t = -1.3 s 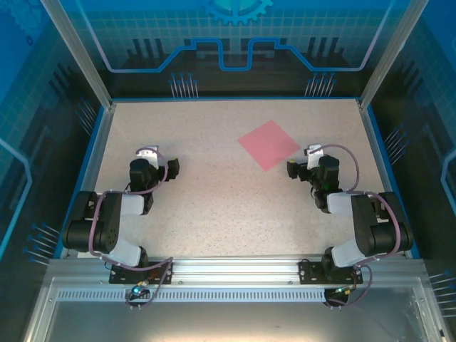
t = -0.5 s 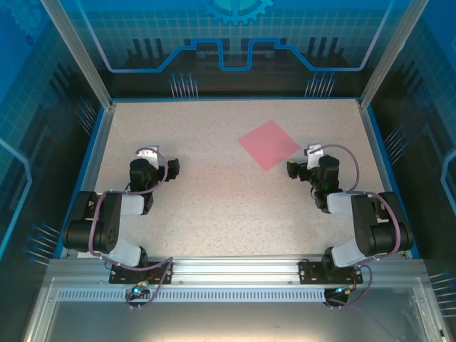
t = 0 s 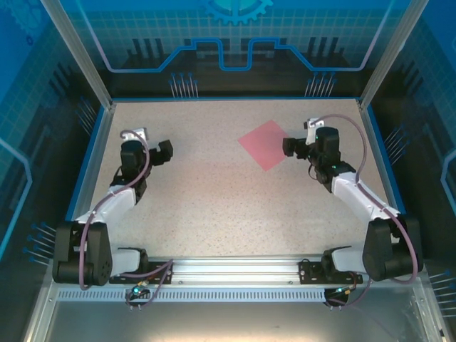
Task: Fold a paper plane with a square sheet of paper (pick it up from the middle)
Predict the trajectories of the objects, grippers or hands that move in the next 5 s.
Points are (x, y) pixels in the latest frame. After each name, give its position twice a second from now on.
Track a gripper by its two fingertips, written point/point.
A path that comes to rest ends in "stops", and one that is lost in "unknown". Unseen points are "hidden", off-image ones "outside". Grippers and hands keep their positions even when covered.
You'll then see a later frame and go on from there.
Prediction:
pink square sheet of paper: (269, 145) (265, 157) (261, 170) (258, 182) (257, 185) (257, 185) (257, 185) (255, 185) (236, 172) (241, 177) (246, 182)
robot's left gripper: (142, 148)/(165, 143) (150, 152)/(170, 142) (152, 158)/(172, 148) (153, 159)/(173, 148) (154, 160)/(174, 150) (155, 161)/(174, 150) (155, 161)/(175, 150) (160, 162)/(179, 150) (190, 175)/(204, 165) (208, 181)/(220, 174) (227, 177)/(230, 175)
robot's right gripper: (288, 140)/(313, 138) (254, 144)/(276, 144) (252, 152)/(272, 154) (238, 190)/(261, 193) (240, 182)/(263, 174) (245, 188)/(266, 179) (246, 188)/(264, 181) (248, 186)/(254, 184) (235, 170)/(237, 170) (242, 179)/(247, 179) (246, 178)/(251, 180)

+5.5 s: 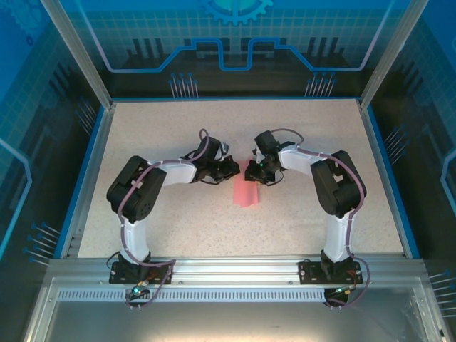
robot's left gripper: (239, 173)/(240, 172) (238, 178)/(238, 178) (237, 178)/(239, 177) (232, 173)/(238, 169) (227, 176)/(233, 172) (224, 175)/(231, 172) (224, 175)/(231, 171) (230, 174)/(234, 172) (234, 174)/(236, 173) stops

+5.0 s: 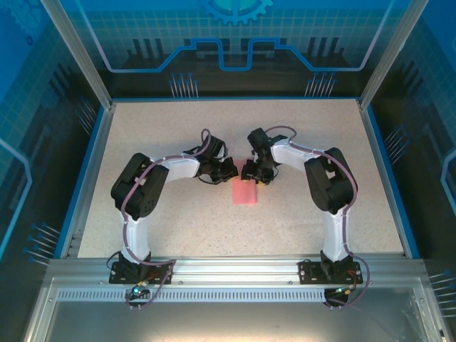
robot's right gripper: (246, 183)/(257, 185) (246, 183)/(258, 186) (245, 181)/(257, 184) (242, 169)/(250, 171) (247, 179)/(250, 179) (246, 181)/(248, 181) (250, 187)/(252, 188) (252, 198)/(254, 199) (252, 198)/(254, 199) (251, 170)/(253, 171) (248, 171)/(250, 172)

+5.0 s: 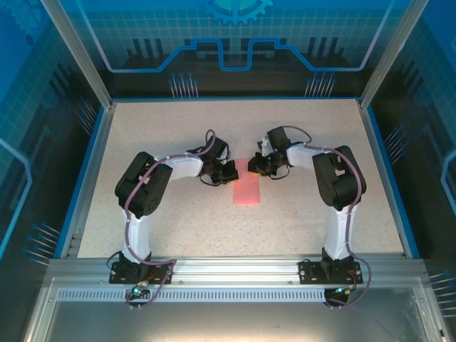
pink square sheet of paper: (246, 181) (246, 180) (244, 182) (242, 184) (241, 185) (238, 189) (235, 193) stops
robot's left gripper: (236, 181)/(236, 180) (236, 181)/(237, 180) (236, 181)/(237, 180) (236, 180)/(237, 180) (234, 179)/(237, 178) (241, 173)/(241, 173) (240, 176)/(241, 175) (240, 176)/(240, 176) (240, 176)/(241, 175) (244, 173)/(245, 173) (243, 182)/(243, 182)
robot's right gripper: (248, 171)/(250, 172) (249, 163)/(251, 164) (250, 160)/(252, 162) (250, 173)/(253, 175) (246, 186)/(248, 187) (240, 194)/(242, 194) (240, 194)/(241, 194) (245, 208)/(248, 209) (247, 204)/(249, 204) (243, 200)/(245, 201) (243, 200)/(245, 201)

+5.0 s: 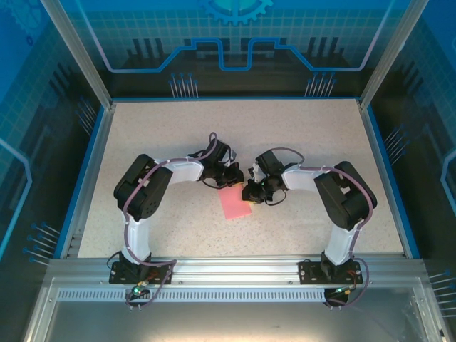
robot's left gripper: (243, 182)/(243, 182) (239, 183)/(240, 182) (239, 178)/(239, 178) (235, 169)/(235, 169) (235, 169)/(235, 169) (236, 162)/(237, 162) (239, 173)/(239, 173) (237, 176)/(238, 176) (237, 176)/(237, 176) (237, 176)/(237, 176) (212, 157)/(223, 152)
robot's right gripper: (243, 200)/(245, 201) (243, 201)/(245, 201) (244, 202)/(246, 203) (245, 205)/(247, 205) (235, 182)/(238, 182) (239, 183)/(240, 183) (242, 186)/(244, 186) (239, 188)/(241, 189) (241, 202)/(243, 202) (250, 219)/(253, 219) (240, 186)/(252, 183)

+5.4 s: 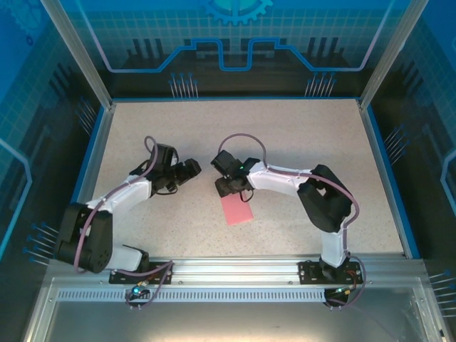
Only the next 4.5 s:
robot's left gripper: (181, 180)/(197, 170) (173, 185)/(190, 173) (178, 189)/(194, 176) (192, 195)/(209, 184) (208, 202)/(223, 192) (217, 214)/(234, 204) (221, 218)/(237, 209) (224, 218)/(239, 209) (225, 217)/(238, 209) (229, 211)/(240, 205)
robot's right gripper: (224, 188)/(238, 183) (225, 187)/(240, 184) (233, 184)/(248, 183) (239, 177)/(248, 177) (242, 177)/(250, 177) stops

